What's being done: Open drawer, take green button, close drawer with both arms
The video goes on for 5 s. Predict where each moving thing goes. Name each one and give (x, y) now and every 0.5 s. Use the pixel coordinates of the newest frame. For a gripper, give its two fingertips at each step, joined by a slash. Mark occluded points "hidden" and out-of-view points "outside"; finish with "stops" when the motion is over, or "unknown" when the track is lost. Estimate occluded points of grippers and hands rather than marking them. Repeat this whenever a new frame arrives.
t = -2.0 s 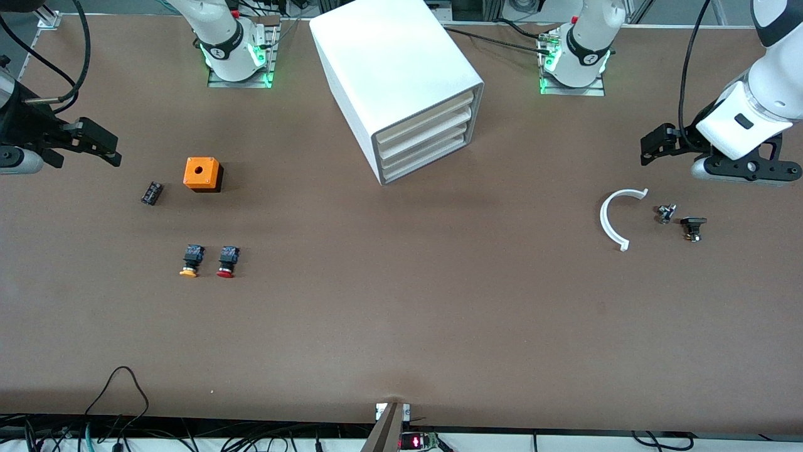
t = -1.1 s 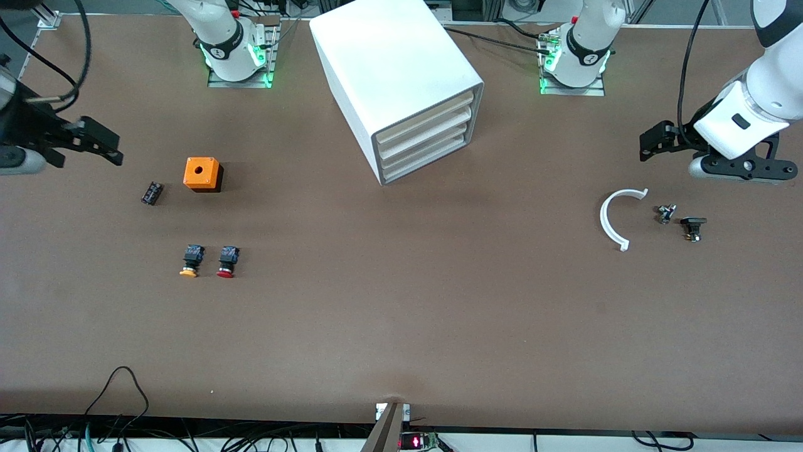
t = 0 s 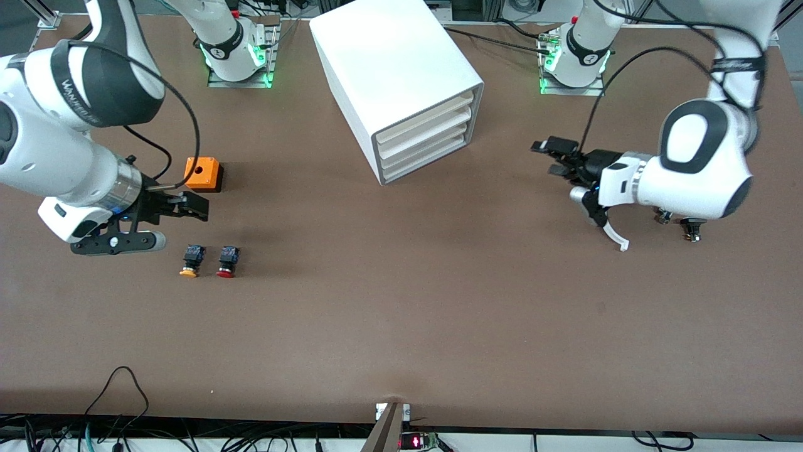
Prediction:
white drawer: (408, 113) (408, 113) (408, 113) (408, 113) (408, 113) (408, 113) (415, 129) (434, 160) (440, 172) stops
green push button: hidden hidden hidden hidden hidden hidden (422, 158) (439, 185) (446, 196) stops
robot's left gripper: (534, 145)/(550, 166) (482, 150)/(487, 169) (458, 151)/(460, 164) (448, 140)/(449, 150) (442, 134)/(443, 144) (438, 135)/(438, 138) (446, 151)/(446, 154) (466, 182)/(467, 185) (473, 196)/(475, 200) (492, 194)/(501, 208) (522, 185)/(543, 198)
robot's right gripper: (159, 220)/(203, 217) (205, 214)/(249, 219) (254, 205)/(293, 222) (294, 199)/(327, 225) (320, 197)/(347, 229) (340, 199)/(360, 234) (360, 196)/(376, 234) (400, 182)/(415, 218) (426, 176)/(440, 209) (440, 177)/(453, 207) (445, 180)/(457, 208)

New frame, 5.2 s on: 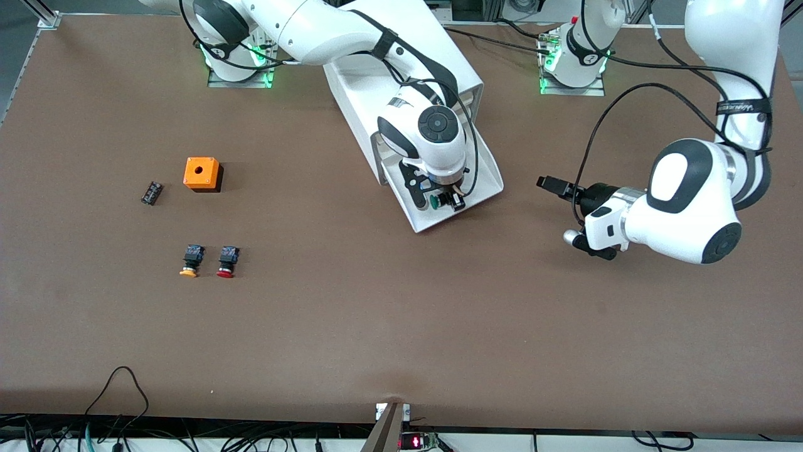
white drawer: (440, 173) (440, 173) (440, 173) (440, 173) (440, 173) (440, 173) (439, 170) (430, 152) (417, 129) (409, 116) (408, 113)
green push button: (447, 197) (444, 200) (399, 206) (345, 213) (295, 225) (251, 246) (246, 260) (256, 259) stops
robot's left gripper: (539, 181)/(566, 193) (580, 177)/(619, 188) (605, 195)/(651, 205) (574, 222)/(616, 221) (508, 237)/(544, 226) (470, 235)/(500, 222) (452, 223)/(480, 209) (442, 200)/(471, 187) (429, 179)/(459, 168) (422, 166)/(452, 156) (418, 158)/(448, 149)
robot's right gripper: (447, 187)/(455, 206) (448, 192)/(453, 205) (426, 198)/(434, 211) (367, 196)/(381, 205) (280, 207)/(298, 210) (241, 232)/(259, 233) (241, 250)/(256, 250) (250, 250)/(264, 250) (251, 254)/(270, 255) (214, 273)/(250, 275) (161, 252)/(203, 255)

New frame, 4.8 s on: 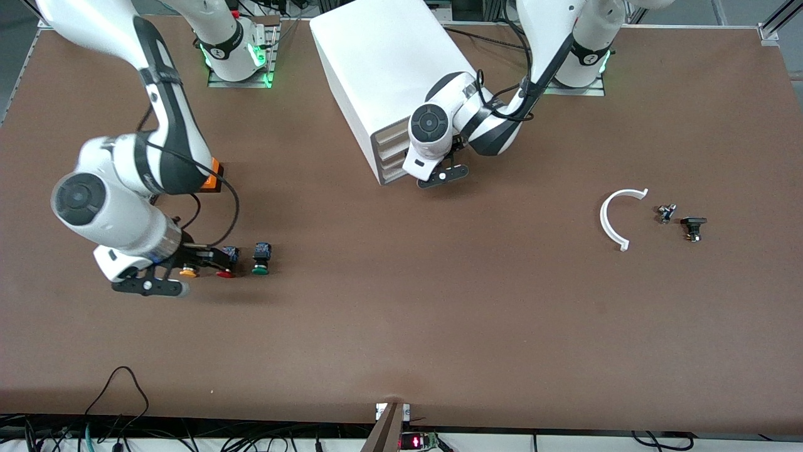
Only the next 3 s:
robot's left gripper: (418, 160)/(448, 150) (421, 159)/(451, 150) (452, 177)/(489, 174) (526, 188)/(568, 194) (598, 182)/(644, 187) (657, 167)/(705, 171) (661, 158)/(709, 162)
robot's right gripper: (183, 264)/(221, 268) (131, 224)/(176, 227) (91, 189)/(138, 193) (73, 159)/(122, 163) (81, 157)/(130, 161) (82, 150)/(130, 154) (76, 147)/(126, 151)

